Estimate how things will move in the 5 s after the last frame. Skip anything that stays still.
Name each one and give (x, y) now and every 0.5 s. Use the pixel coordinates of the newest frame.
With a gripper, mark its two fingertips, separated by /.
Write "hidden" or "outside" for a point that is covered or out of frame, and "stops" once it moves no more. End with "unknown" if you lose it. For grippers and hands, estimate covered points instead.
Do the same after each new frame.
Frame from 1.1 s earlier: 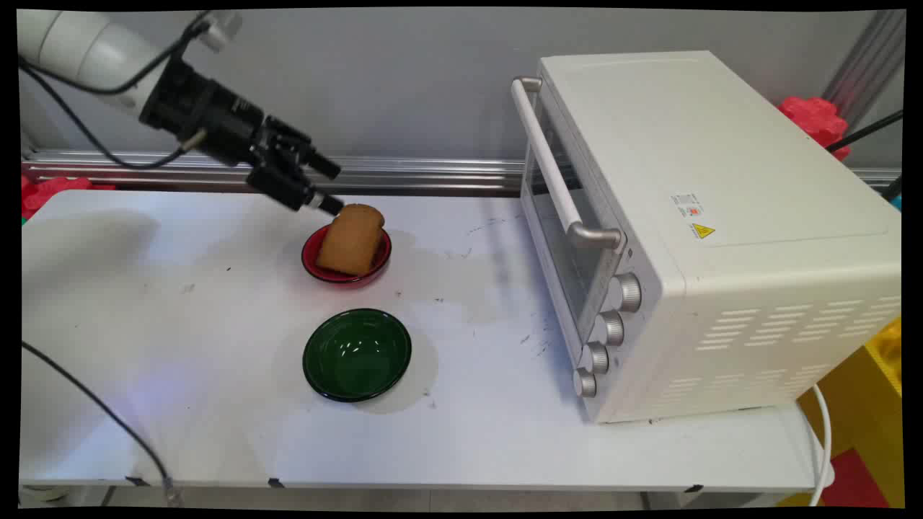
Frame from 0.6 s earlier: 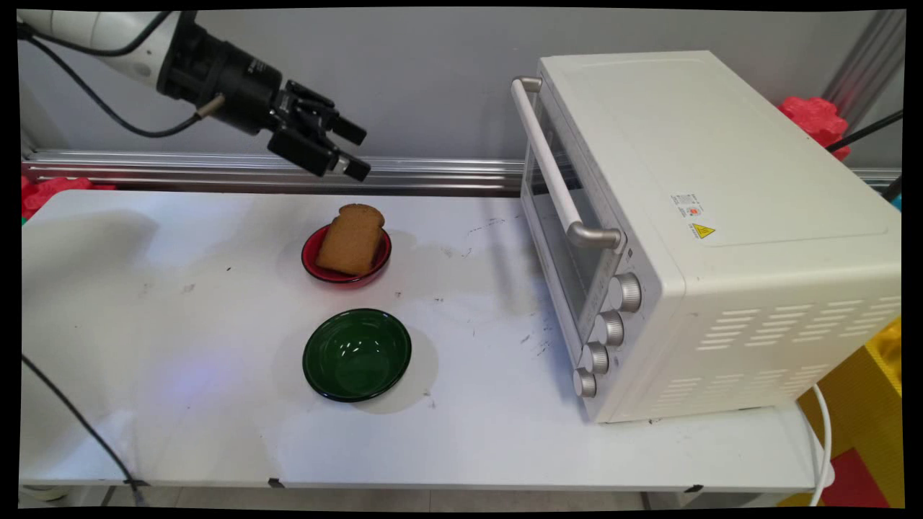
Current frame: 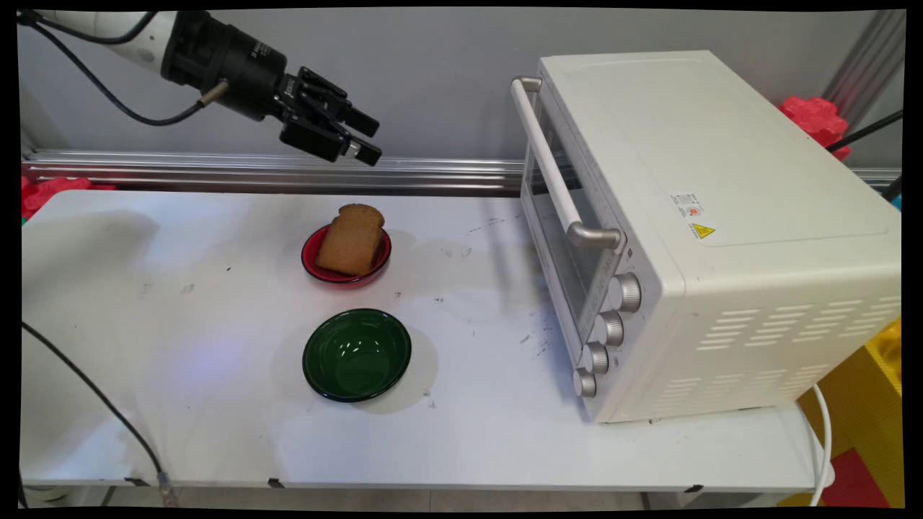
black robot gripper: (378, 157)/(376, 128) (380, 149)/(383, 143) (397, 149)/(400, 143) (441, 132)/(444, 126) (485, 103)/(488, 97) (520, 102)/(523, 96) (543, 119)/(546, 113) (558, 134)/(561, 128) (564, 145)/(565, 140) (560, 156)/(561, 150) (540, 171)/(541, 165)

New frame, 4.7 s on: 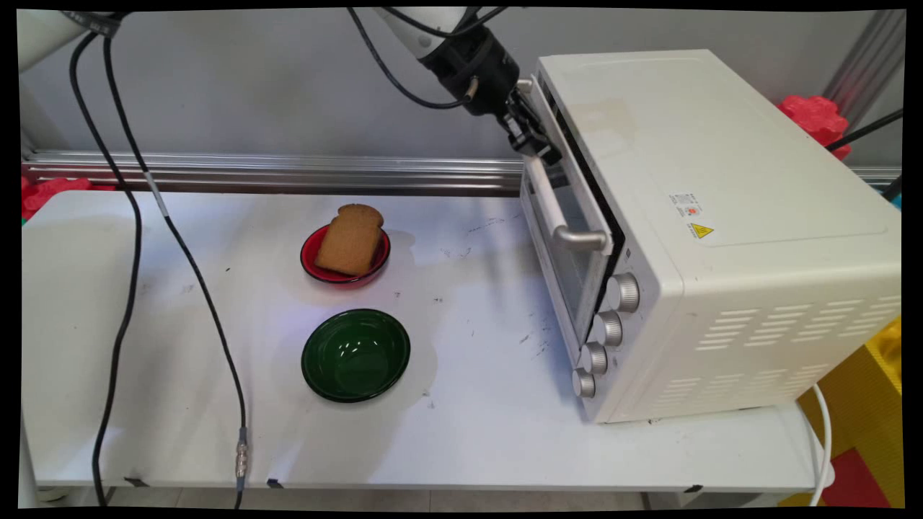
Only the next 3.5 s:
glass oven door with handle: (558, 211) (542, 215) (521, 221) (503, 229) (494, 235) (485, 241) (480, 246) (477, 248)
black robot gripper: (555, 160)/(557, 154) (532, 176)/(534, 170) (498, 198)/(499, 192) (467, 217)/(469, 211) (450, 230)/(452, 224) (437, 241)/(438, 235) (431, 250)/(432, 244) (428, 255)/(430, 249)

